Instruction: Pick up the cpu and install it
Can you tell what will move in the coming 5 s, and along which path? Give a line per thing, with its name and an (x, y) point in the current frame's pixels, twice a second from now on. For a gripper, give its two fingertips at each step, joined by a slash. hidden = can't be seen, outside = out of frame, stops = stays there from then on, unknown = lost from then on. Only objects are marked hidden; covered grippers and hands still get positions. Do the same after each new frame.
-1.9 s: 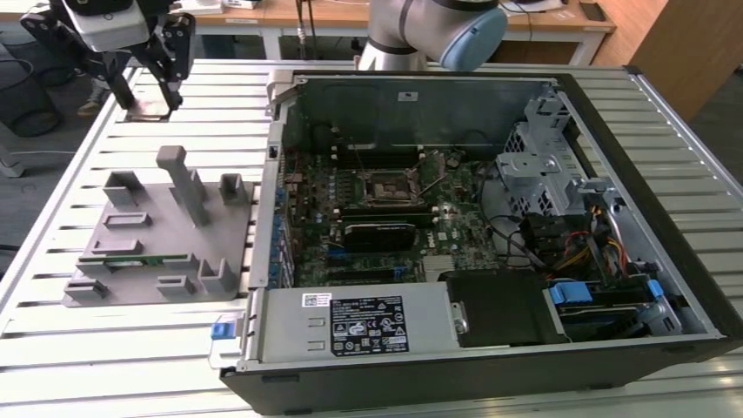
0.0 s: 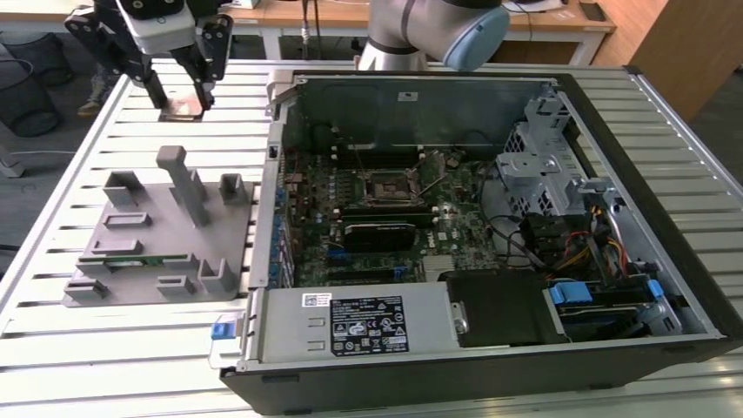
square silver CPU: (182, 106) (189, 106) (196, 106) (203, 106) (209, 106) (214, 106) (218, 106) (222, 106) (226, 106) (230, 106) (234, 106)
gripper: (210, 110)/(170, 109) (217, 110)/(177, 109) (223, 110)/(184, 109) (229, 110)/(190, 109) (234, 110)/(195, 109) (239, 110)/(200, 109) (244, 110)/(205, 109) (247, 110)/(208, 109) (251, 110)/(212, 109) (255, 110)/(216, 109) (259, 110)/(220, 109)

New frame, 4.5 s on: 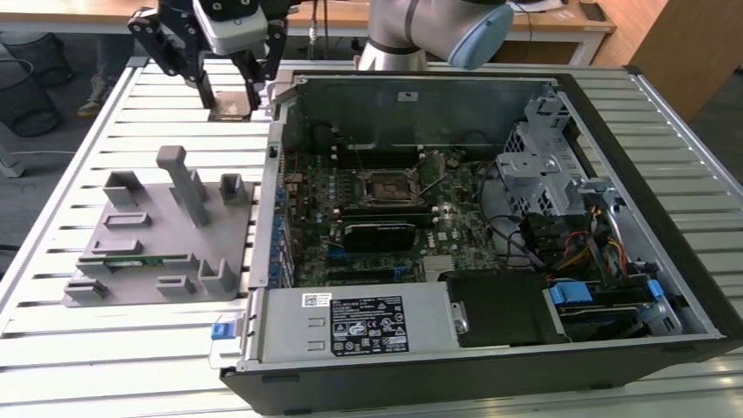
square silver CPU: (230, 106) (234, 106) (238, 106) (240, 106) (243, 106) (249, 106) (257, 106) (266, 105) (278, 104) (292, 103) (307, 102)
gripper: (255, 110)/(216, 109) (259, 110)/(220, 109) (263, 110)/(224, 109) (265, 111)/(227, 109) (267, 111)/(229, 109) (272, 111)/(234, 109) (280, 110)/(242, 109) (289, 110)/(251, 108) (300, 110)/(262, 108) (310, 110)/(273, 108) (325, 109)/(288, 108)

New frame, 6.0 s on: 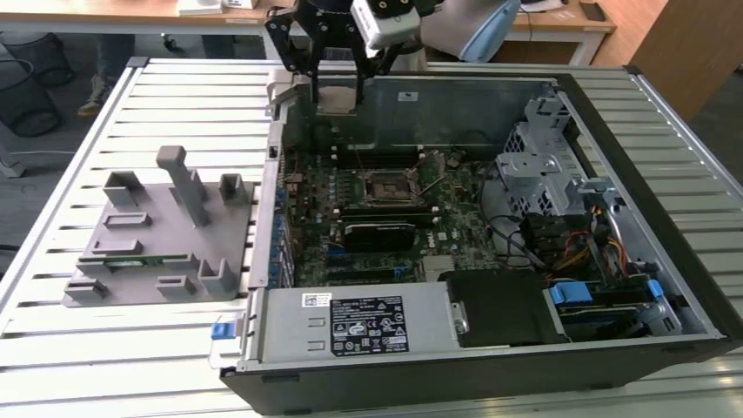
square silver CPU: (337, 100) (352, 98) (369, 97) (385, 96) (398, 97) (404, 98) stops
gripper: (356, 105)/(320, 103) (370, 102)/(335, 101) (386, 102)/(352, 100) (402, 101)/(368, 100) (416, 101)/(382, 100) (420, 102)/(386, 101) (421, 103)/(387, 101) stops

